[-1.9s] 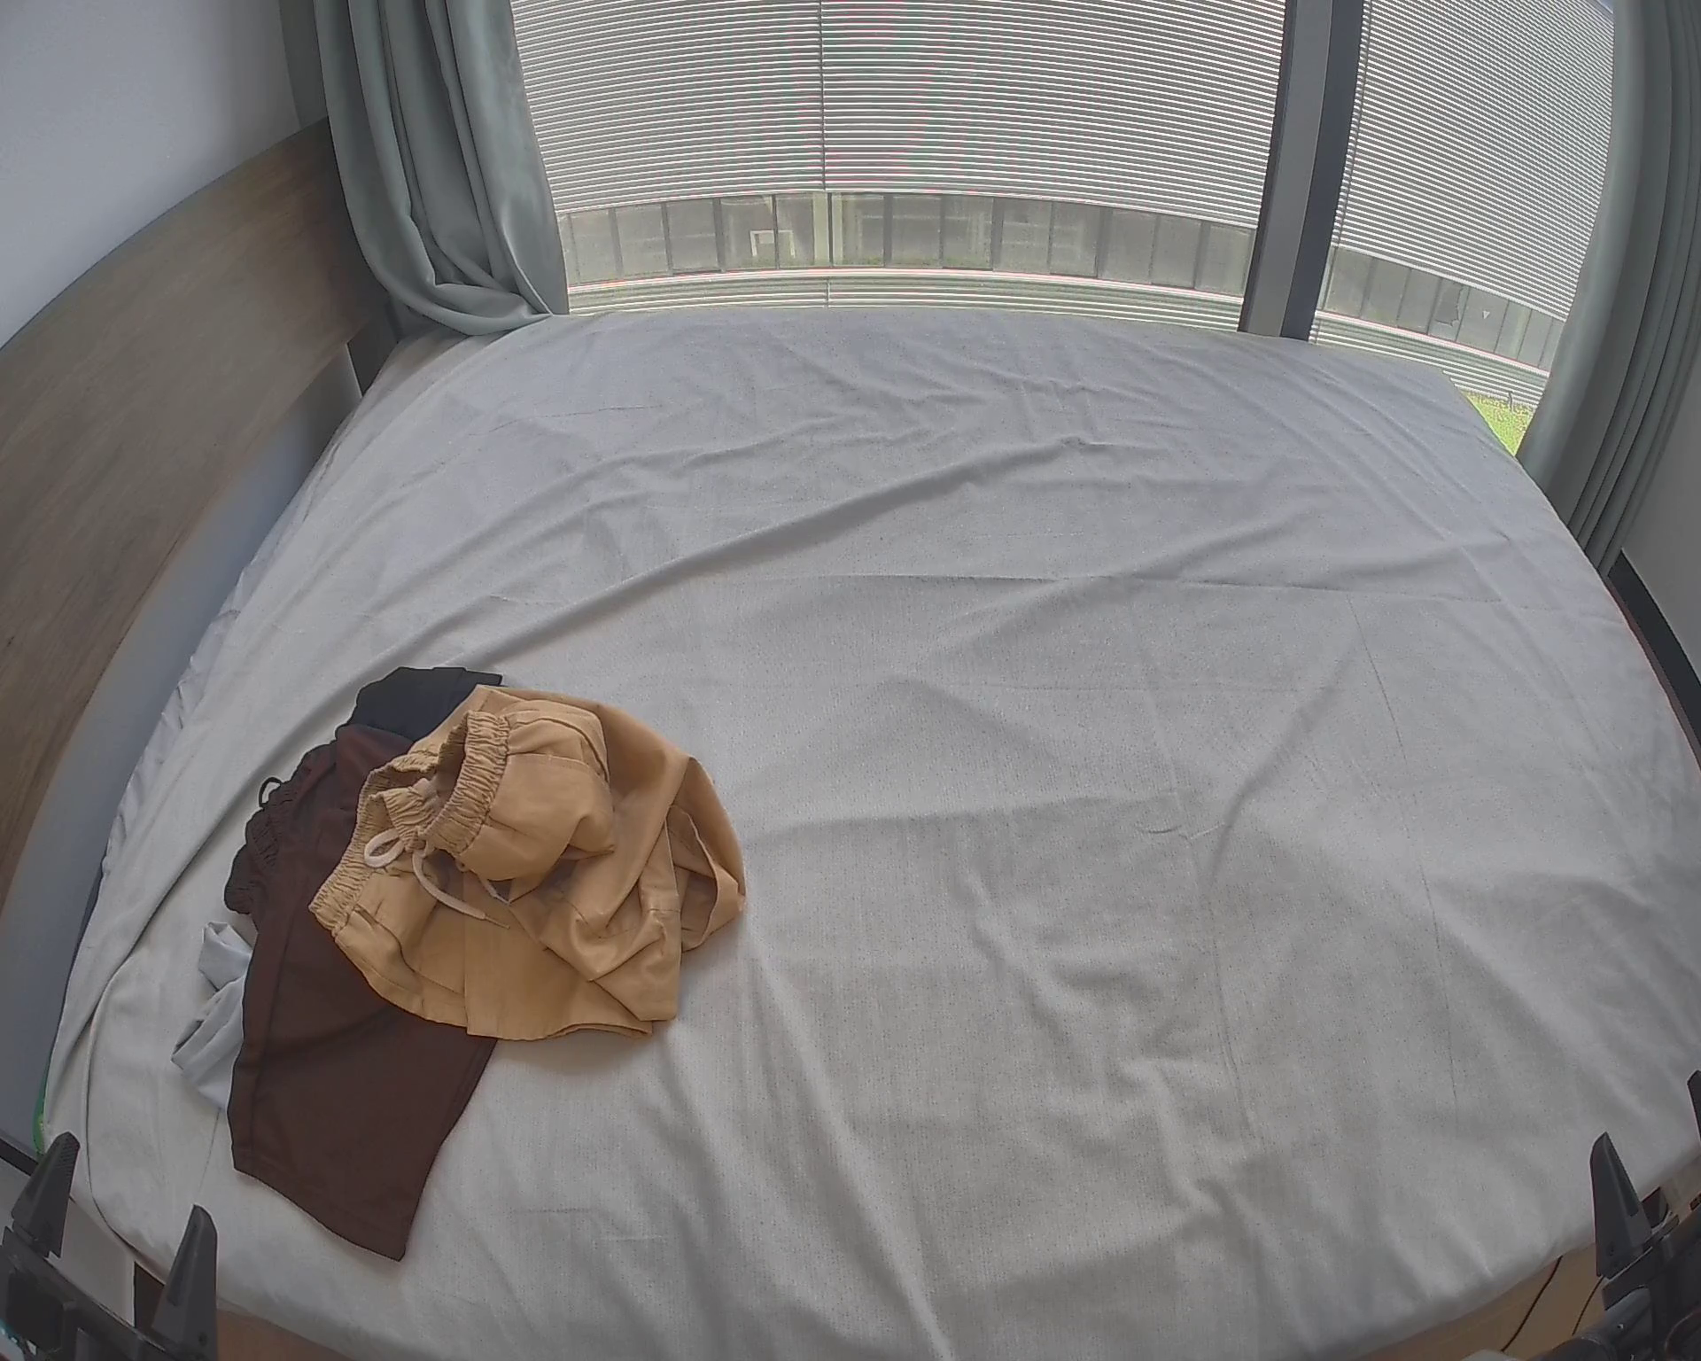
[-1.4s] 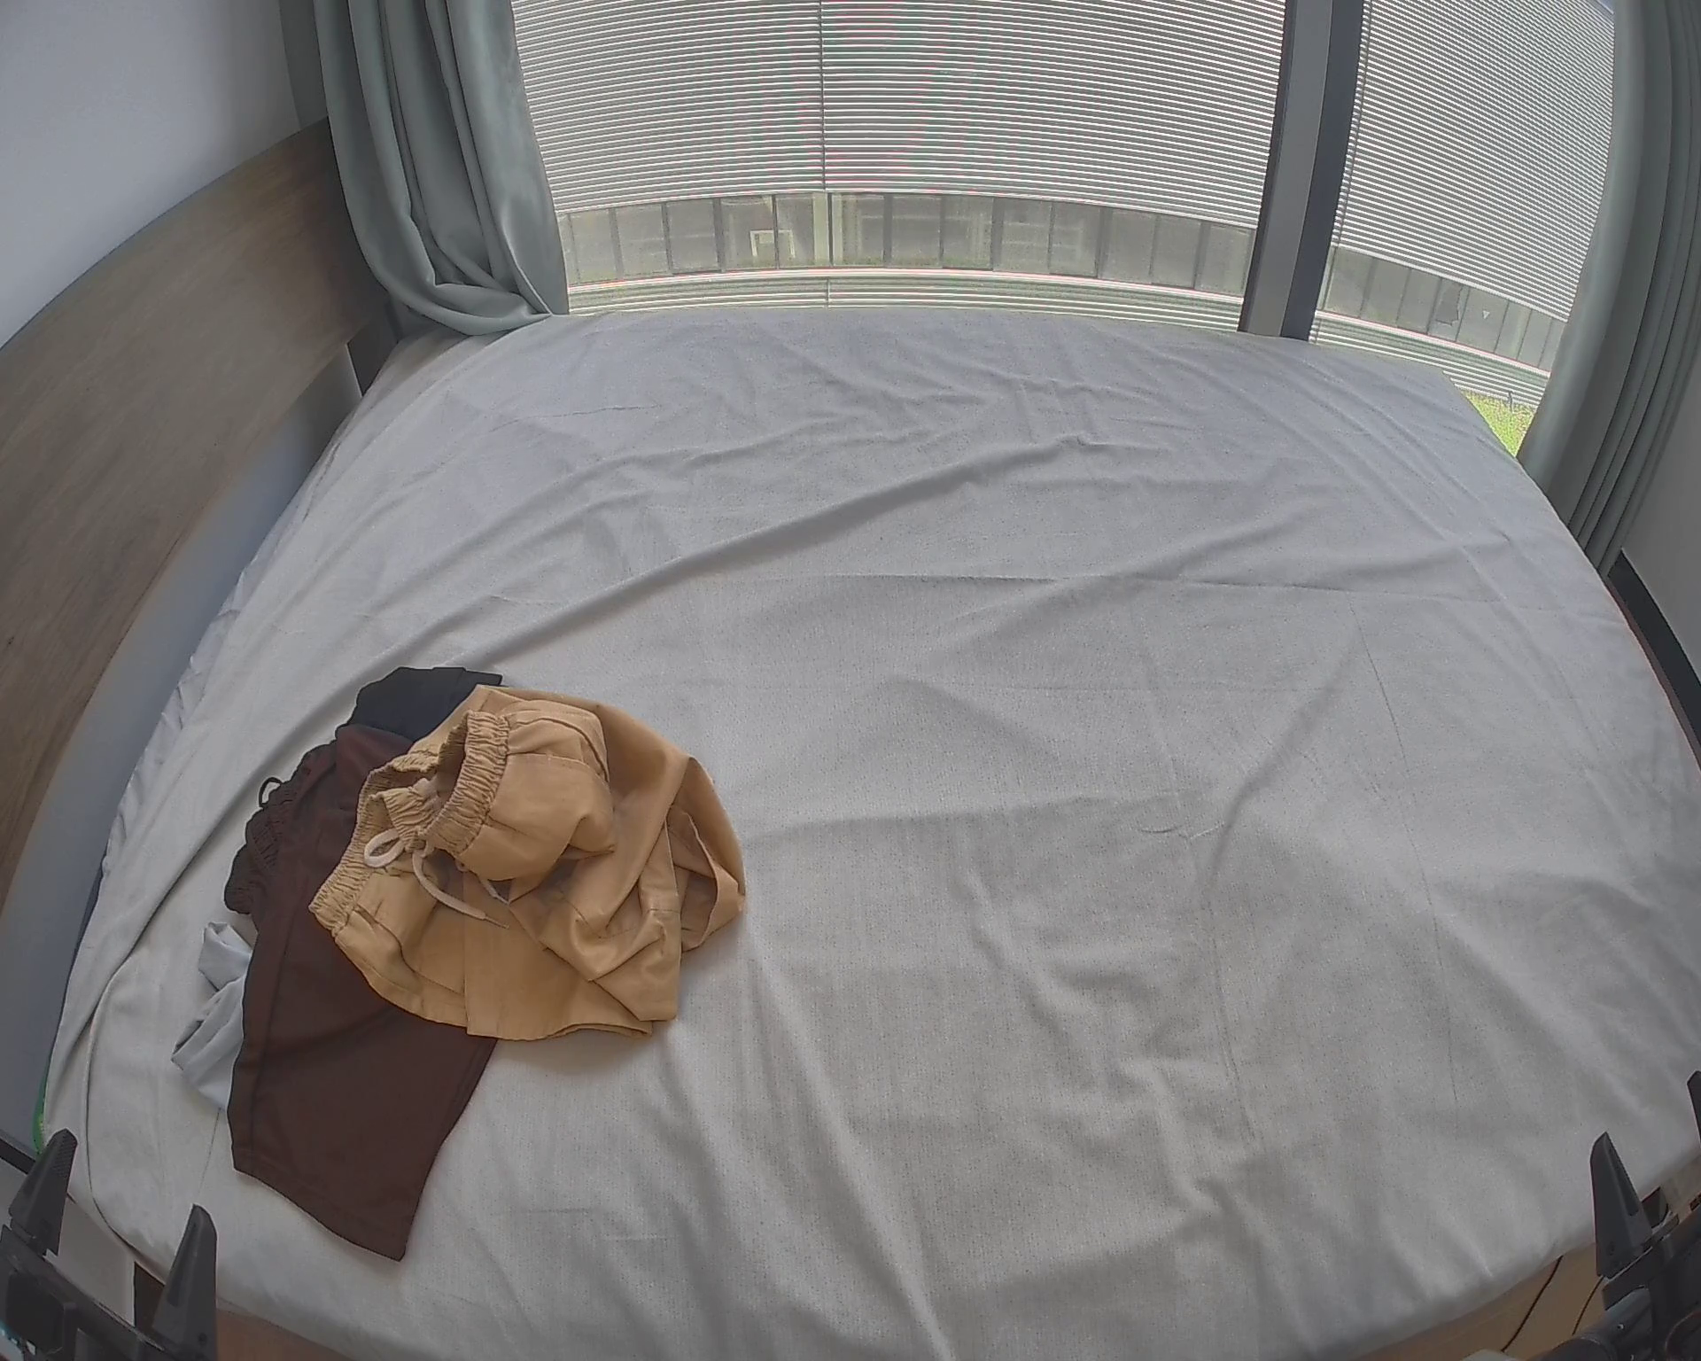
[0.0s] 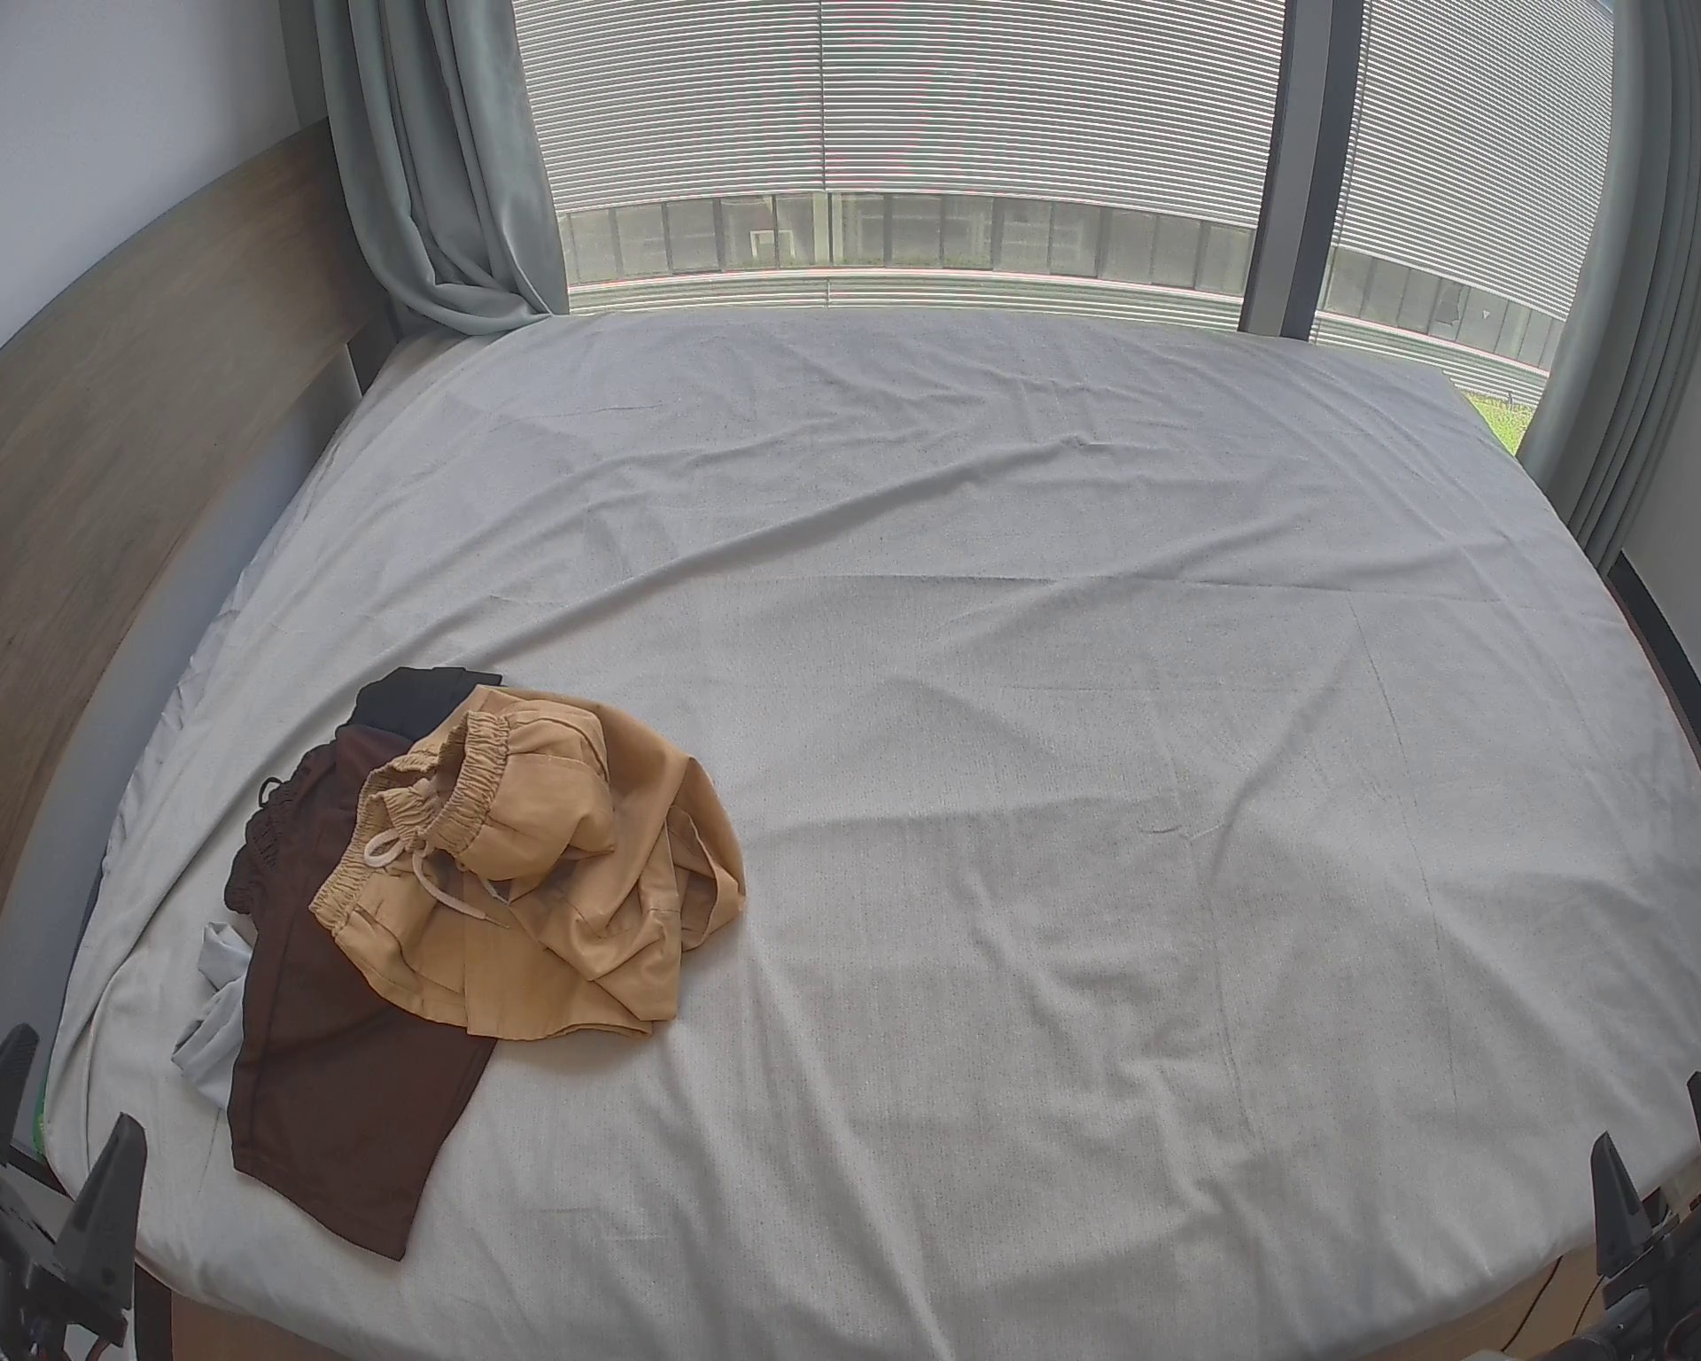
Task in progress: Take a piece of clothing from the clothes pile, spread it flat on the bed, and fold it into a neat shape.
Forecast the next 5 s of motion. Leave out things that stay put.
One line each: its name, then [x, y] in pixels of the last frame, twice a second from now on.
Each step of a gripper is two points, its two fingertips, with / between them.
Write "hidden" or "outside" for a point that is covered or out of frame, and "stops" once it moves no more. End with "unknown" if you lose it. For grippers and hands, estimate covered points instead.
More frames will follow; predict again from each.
robot's left gripper: [38, 1024]/[133, 1115] [90, 924]/[169, 966] [179, 857]/[268, 856] [258, 813]/[346, 794] [325, 770]/[409, 747] [359, 774]/[425, 748] [388, 770]/[454, 740] [421, 757]/[490, 727] [466, 756]/[537, 730] [496, 751]/[570, 727] [517, 744]/[555, 733]

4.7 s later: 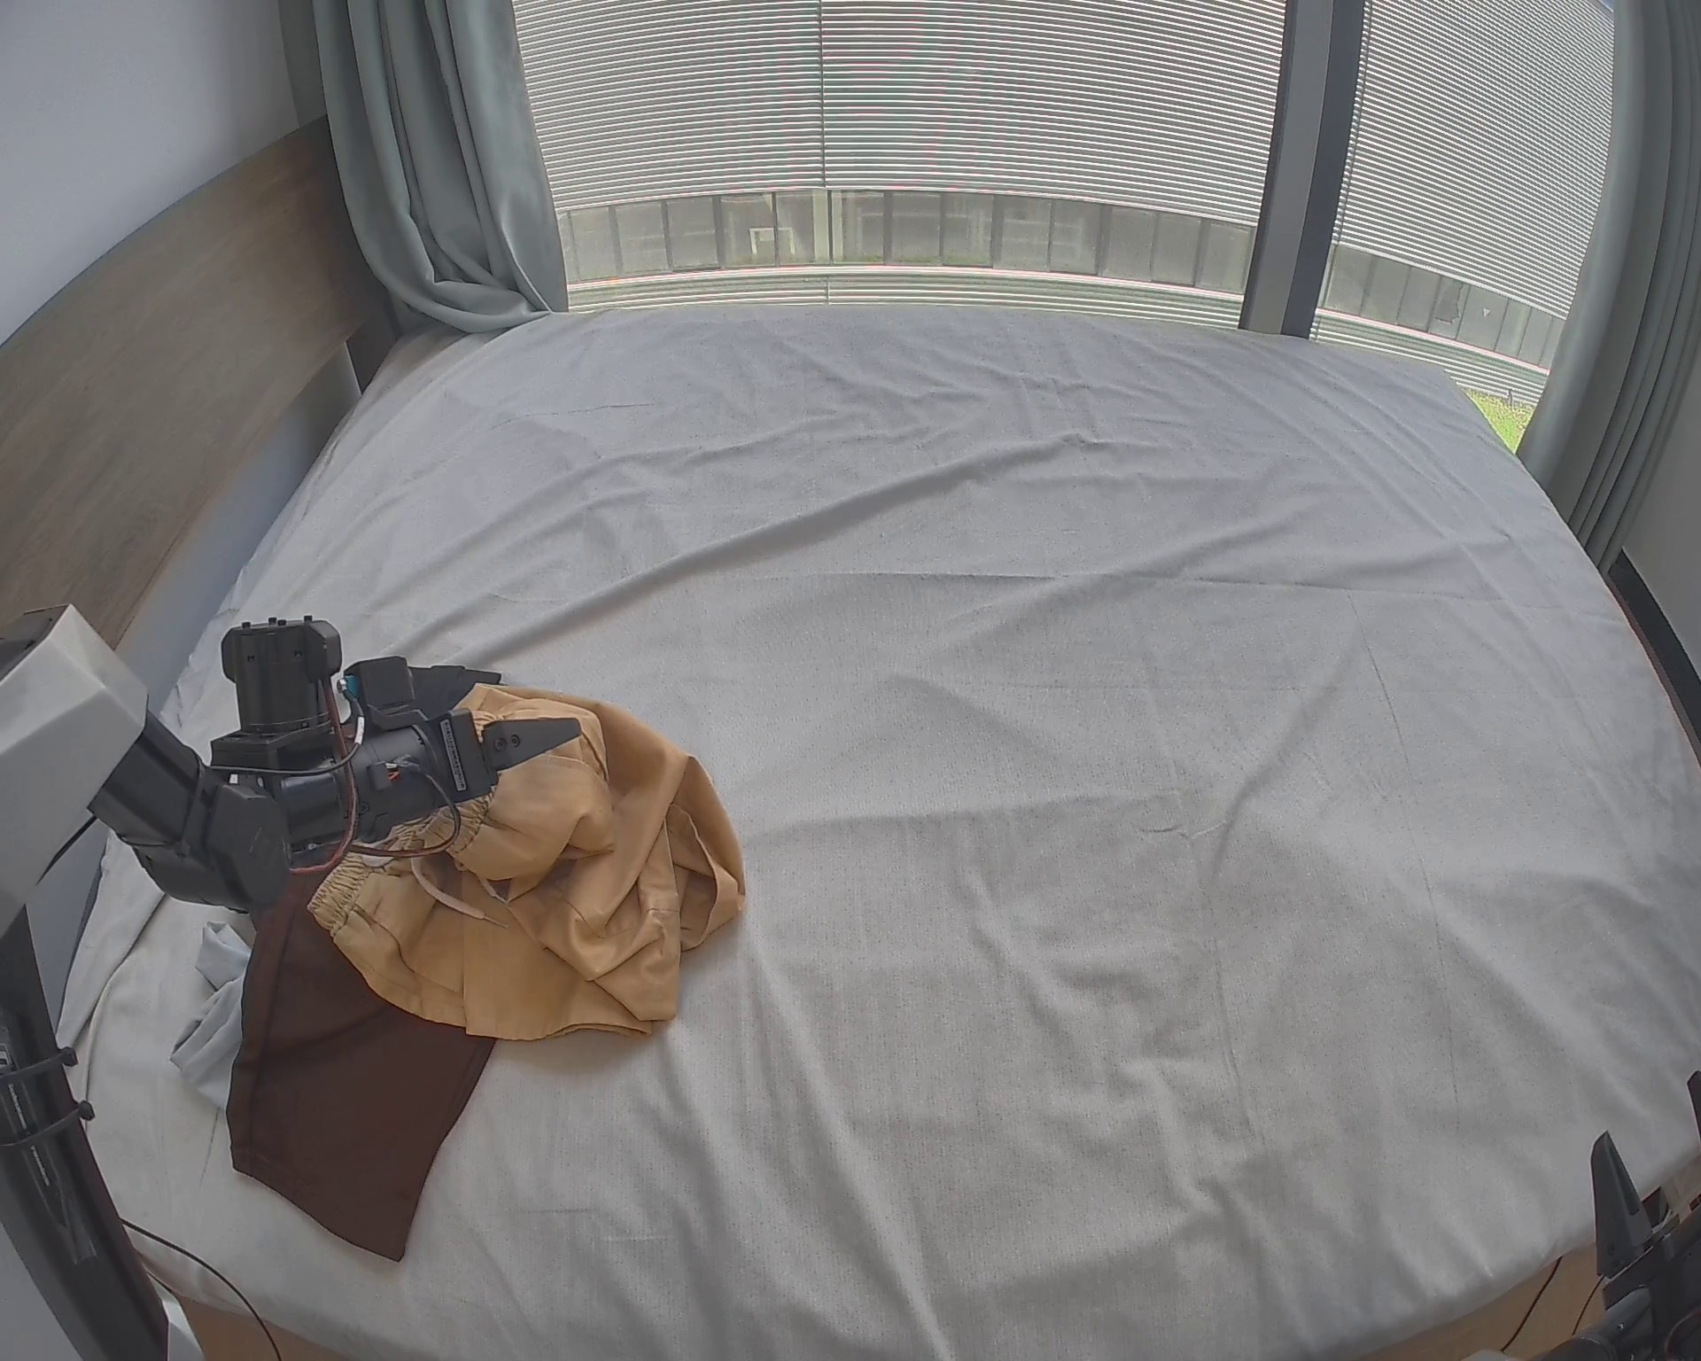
tan drawstring shorts: [534, 869] [534, 867] [537, 861] [540, 856] [540, 843] [534, 821] [529, 800] [548, 768] [630, 753] [818, 741] [1017, 753]
robot's left gripper: [498, 749]/[572, 726] [536, 746]/[540, 745] [522, 729]/[526, 726] [482, 709]/[485, 705] [437, 636]/[439, 631] [405, 574]/[404, 567] [428, 479]/[427, 471] [445, 412]/[443, 403] [541, 342]/[538, 330] [809, 250]/[807, 235] [1134, 290]/[1135, 275]

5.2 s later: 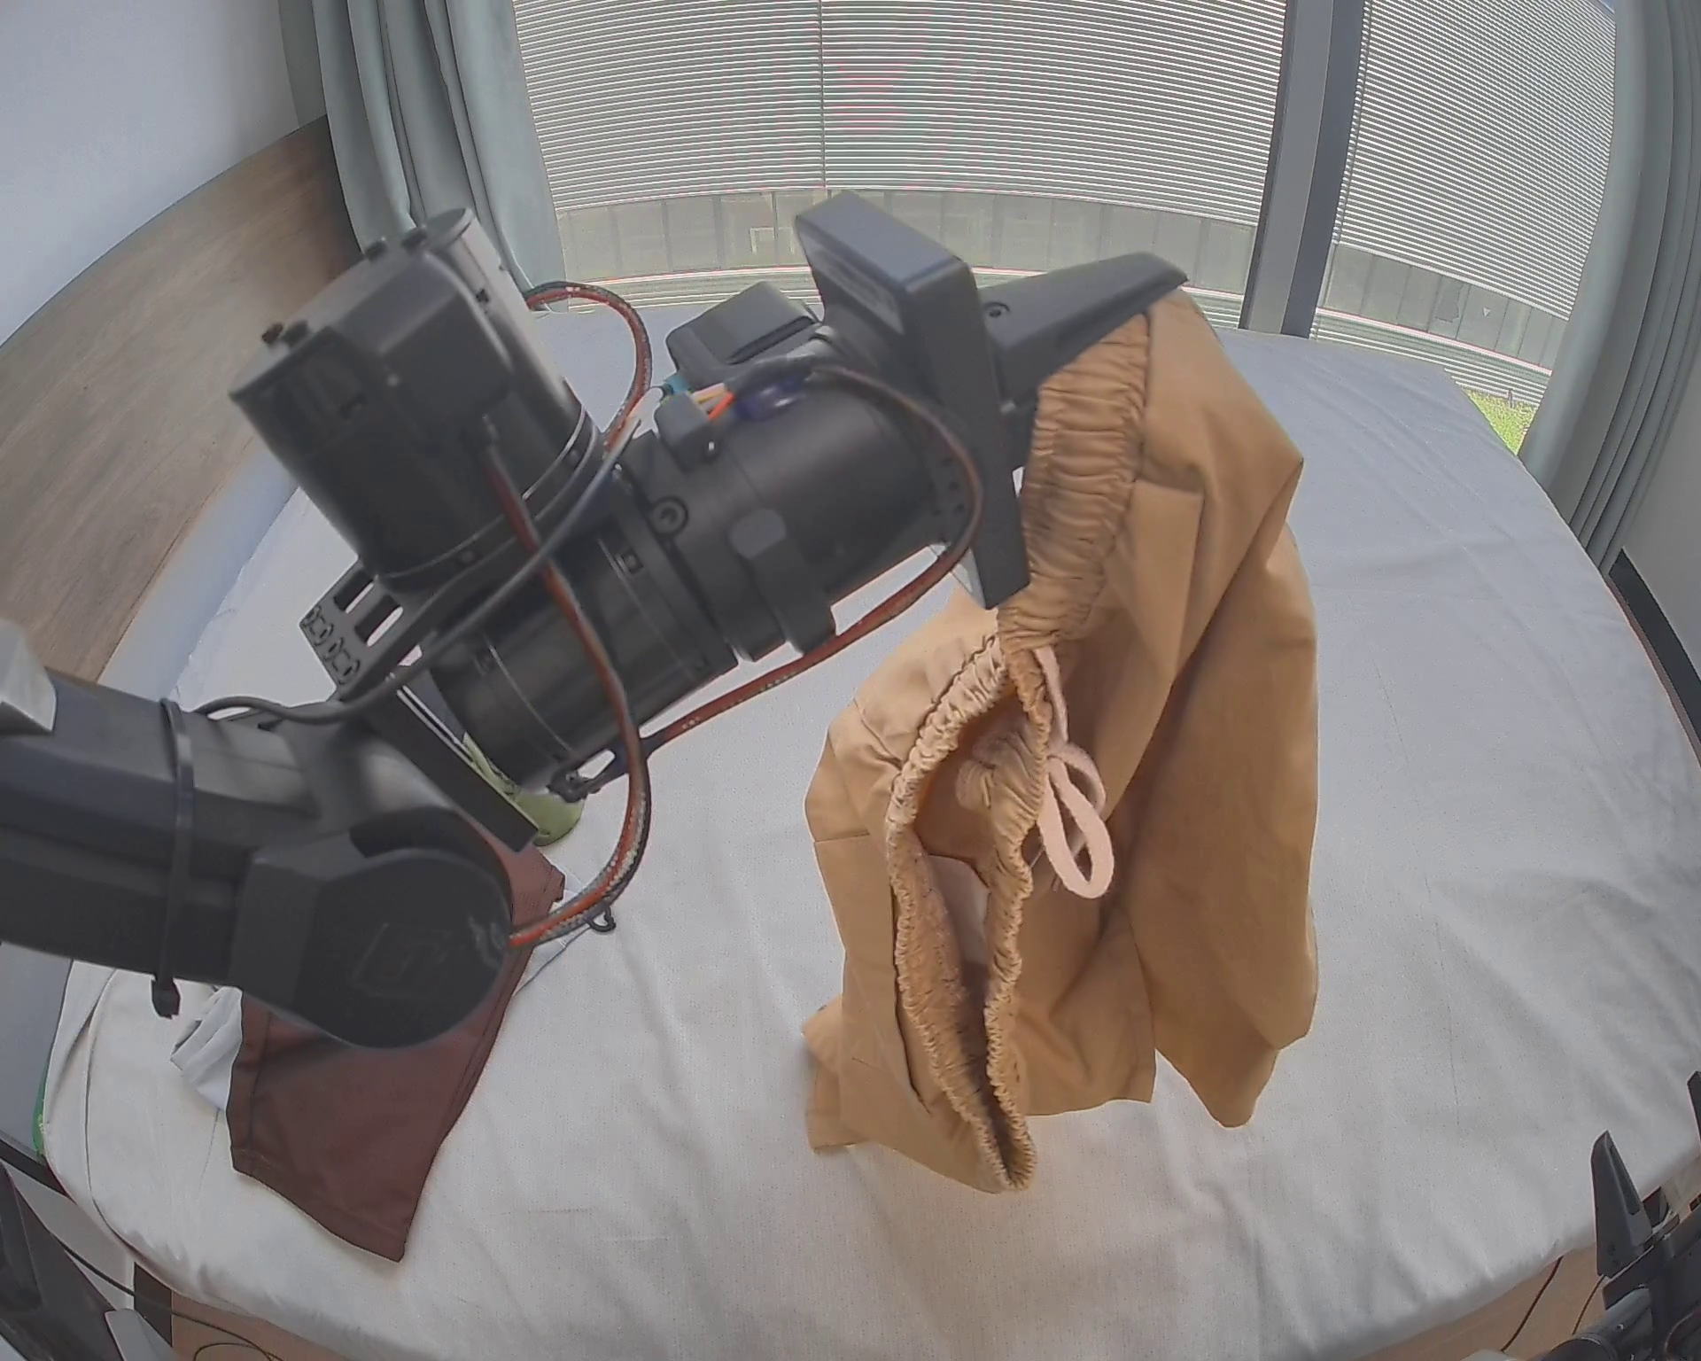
tan drawstring shorts: [1090, 766] [997, 808] [858, 869] [829, 922] [821, 941] [810, 950] stops
robot's left gripper: [1175, 264]/[1174, 247] [943, 418]/[943, 405] [715, 579]/[714, 571] [600, 704]/[600, 699] [579, 771]/[581, 767] [551, 801]/[553, 798] [540, 803]/[542, 800] stops
robot's right gripper: [1610, 1128]/[1697, 1072] [1610, 1128]/[1697, 1072] [1610, 1128]/[1697, 1072] [1610, 1128]/[1697, 1072] [1609, 1129]/[1697, 1071] [1609, 1129]/[1697, 1071] [1642, 1098]/outside outside [1519, 860]/[1550, 827] [1323, 791]/[1390, 774] [1197, 917]/[1279, 900]

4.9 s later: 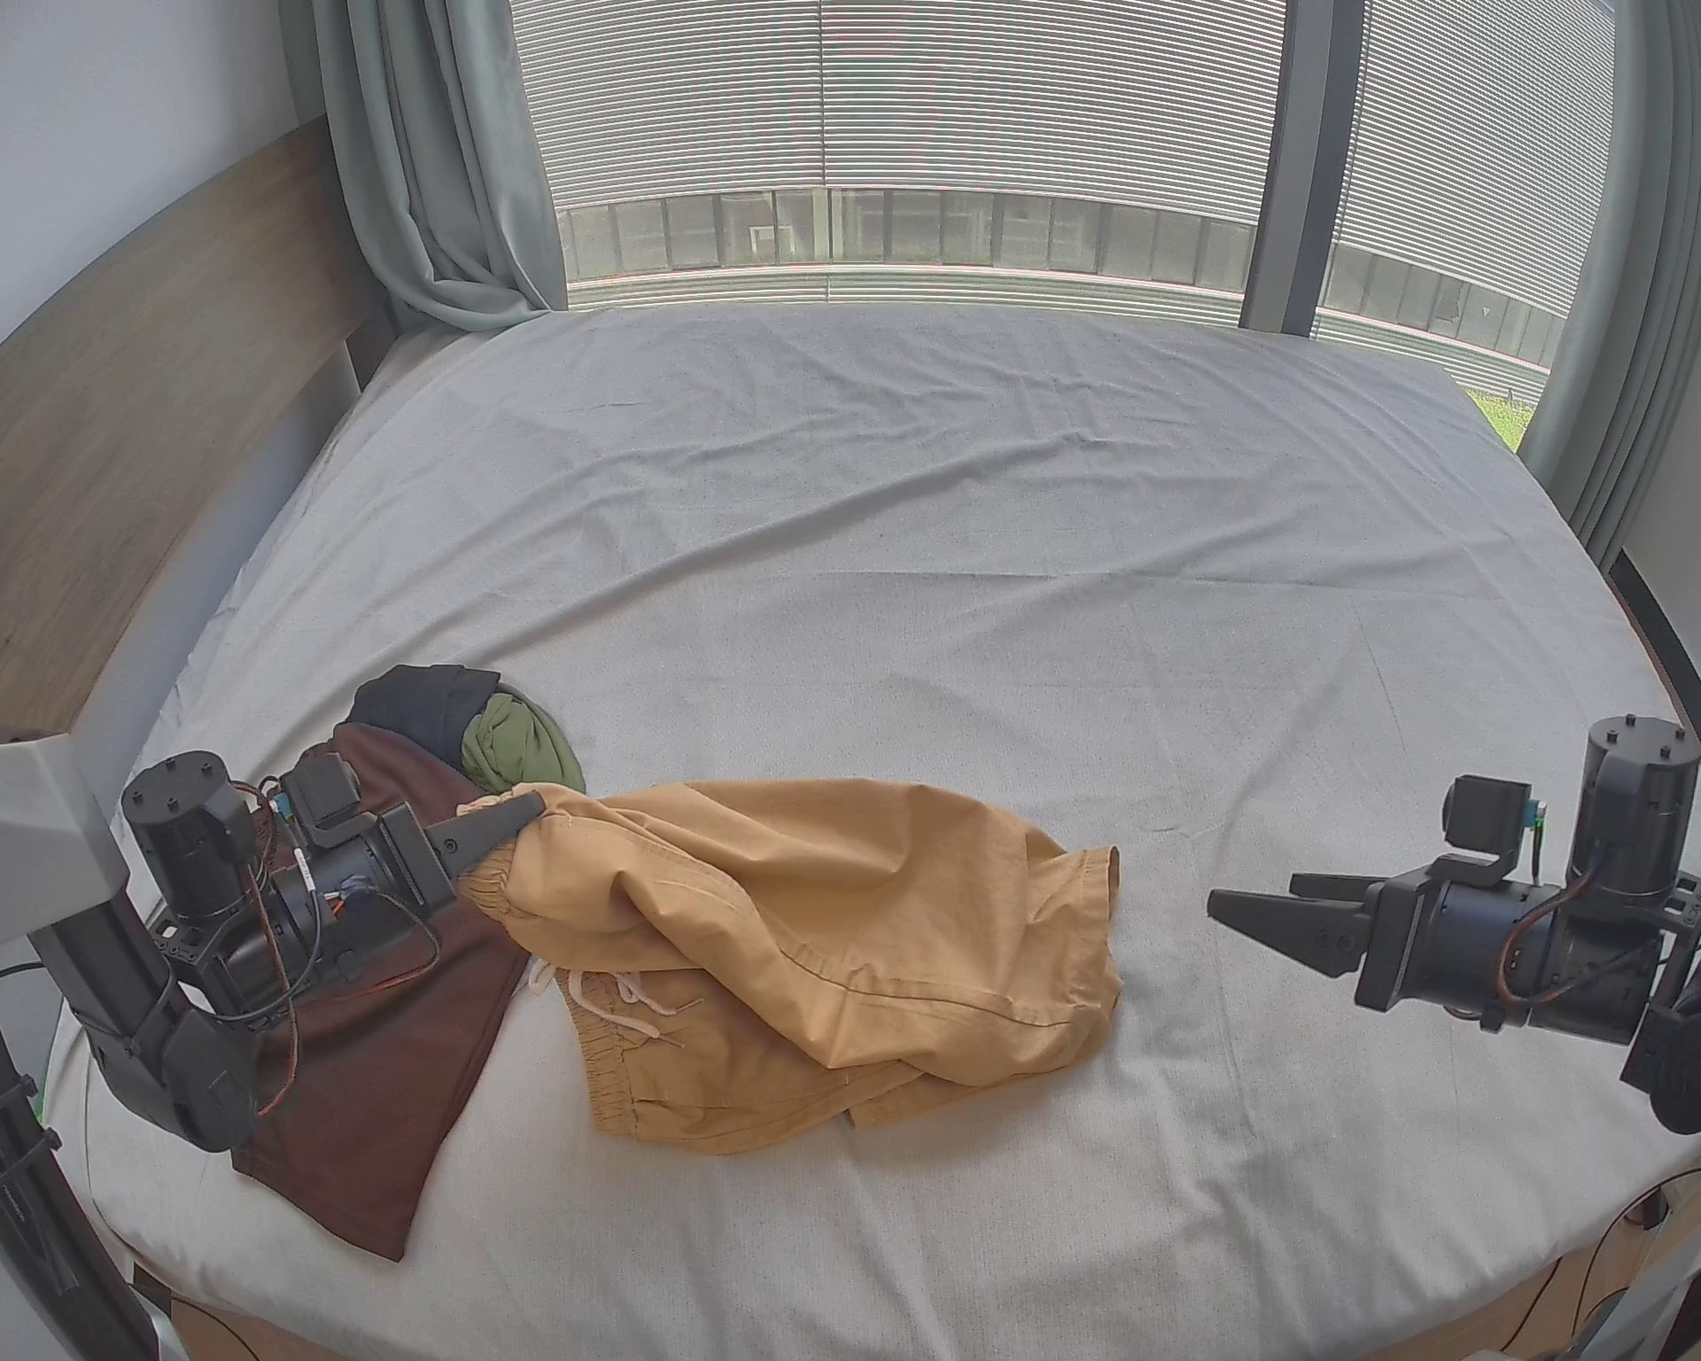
robot's right gripper: [1210, 901]/[1292, 884] [1143, 946]/[1227, 928] [1088, 962]/[1170, 954] [1053, 993]/[1135, 993] [1017, 1004]/[1098, 1009] [970, 998]/[1048, 1003] [968, 1048]/[1038, 1043] [944, 1035]/[1014, 1029] [1003, 1035]/[1006, 1034] [1080, 925]/[1082, 925] [1090, 932]/[1092, 932]

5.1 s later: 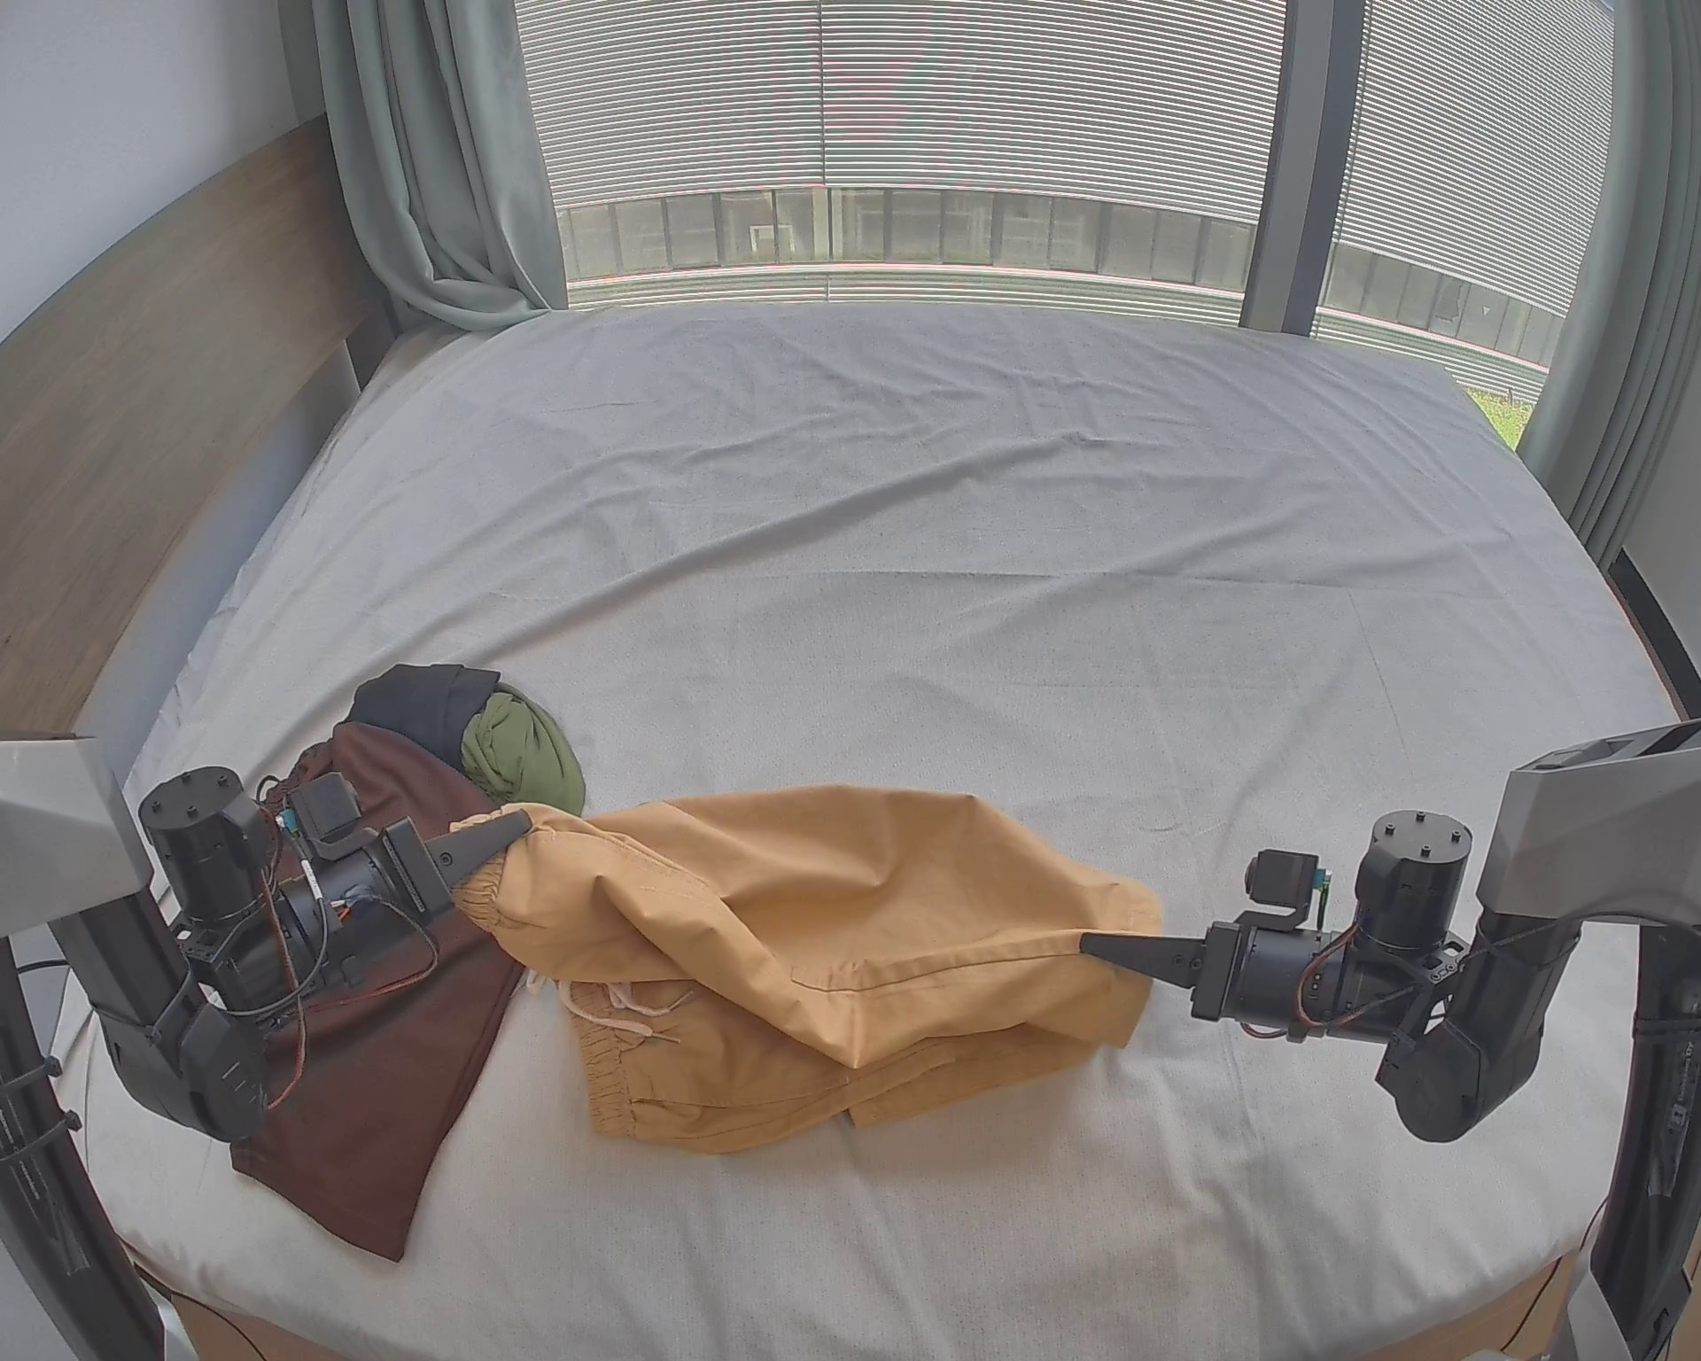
tan drawstring shorts: [811, 957] [813, 959] [813, 960] [812, 961] [815, 955] [821, 943] [829, 931] [840, 917] [855, 893] [860, 879] [857, 875]
robot's left gripper: [518, 820]/[521, 818] [518, 819]/[521, 817] [518, 819]/[522, 817] [519, 817]/[522, 815] [514, 798]/[517, 796] [508, 757]/[511, 756] [511, 745]/[514, 746] [504, 739]/[507, 740] [491, 733]/[494, 735] [481, 729]/[485, 731] [483, 714]/[486, 715]
robot's right gripper: [1083, 938]/[1091, 938] [1020, 990]/[1065, 977] [985, 1005]/[1037, 990] [1007, 1006]/[1016, 1003] [1046, 972]/[1048, 971] [1103, 900]/[1106, 899] [1150, 839]/[1152, 838] [1202, 774]/[1203, 773] [1253, 715]/[1253, 715] [1293, 693]/[1294, 693] [1289, 687]/[1290, 688]

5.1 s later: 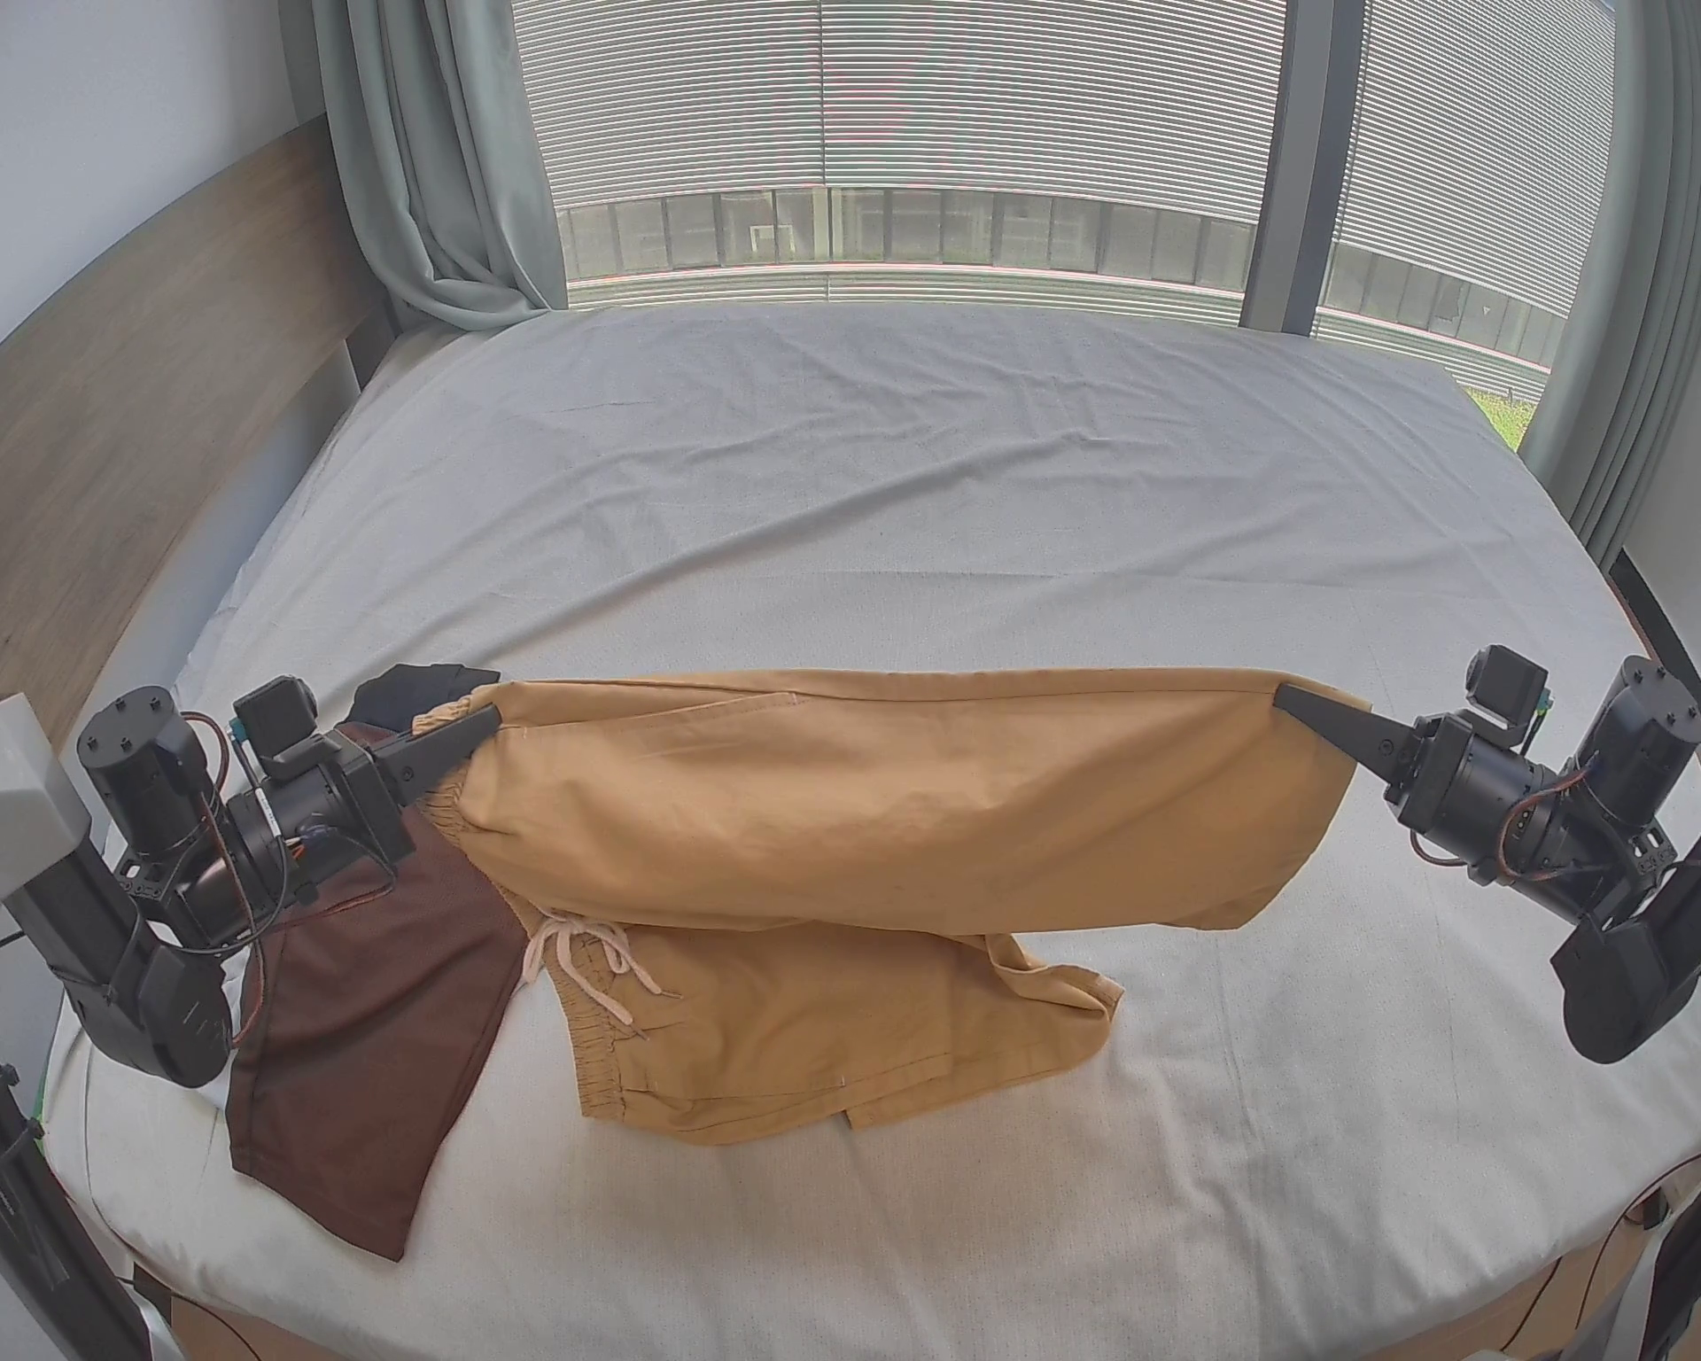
tan drawstring shorts: [856, 875] [853, 861] [851, 855] [849, 851] [848, 847] [846, 844] [836, 856] [821, 881] stops
robot's left gripper: [486, 707]/[489, 708] [508, 690]/[512, 691] [527, 662]/[532, 662] [555, 642]/[559, 642] [564, 626]/[568, 625] [567, 619]/[571, 618] [553, 630]/[601, 606] [547, 686]/[602, 653] [506, 763]/[567, 740] [492, 840]/[556, 830] [511, 889]/[573, 887]
robot's right gripper: [1282, 684]/[1283, 684] [1257, 673]/[1258, 674] [1222, 668]/[1224, 669] [1192, 659]/[1194, 660] [1157, 652]/[1158, 653] [1138, 649]/[1140, 650] [1134, 642]/[1159, 660] [1141, 719]/[1177, 738] [1158, 821]/[1198, 817] [1144, 897]/[1191, 875] [1129, 935]/[1179, 918]

